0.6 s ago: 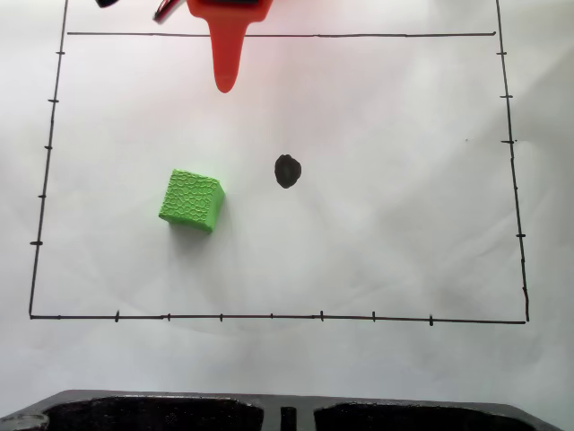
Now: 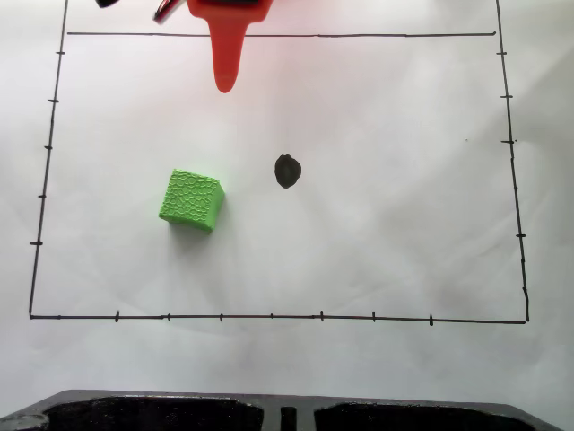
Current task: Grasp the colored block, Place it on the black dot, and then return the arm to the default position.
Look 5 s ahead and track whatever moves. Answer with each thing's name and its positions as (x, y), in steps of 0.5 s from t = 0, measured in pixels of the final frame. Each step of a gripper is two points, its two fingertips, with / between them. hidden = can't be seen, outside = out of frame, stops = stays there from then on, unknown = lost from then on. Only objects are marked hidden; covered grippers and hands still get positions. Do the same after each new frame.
green textured block: (192, 201) (192, 201) (192, 201) (192, 201) (192, 201) (192, 201) (192, 201) (195, 201) (209, 200) (262, 184) (294, 166)
orange robot gripper: (224, 92)/(226, 88) (214, 96)/(218, 93) (203, 101)/(210, 97) (175, 156)/(203, 116) (165, 217)/(201, 142) (173, 252)/(203, 164) (182, 245)/(202, 176) (187, 232)/(202, 181) (201, 232)/(214, 179) (258, 213)/(264, 162) (293, 197)/(294, 146)

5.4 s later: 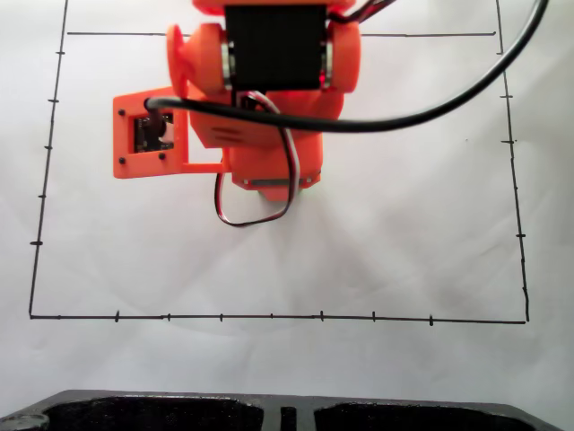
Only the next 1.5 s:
orange robot gripper: (279, 197)/(281, 146) (280, 237)/(279, 140) (261, 158)/(263, 94) (243, 71)/(247, 49)

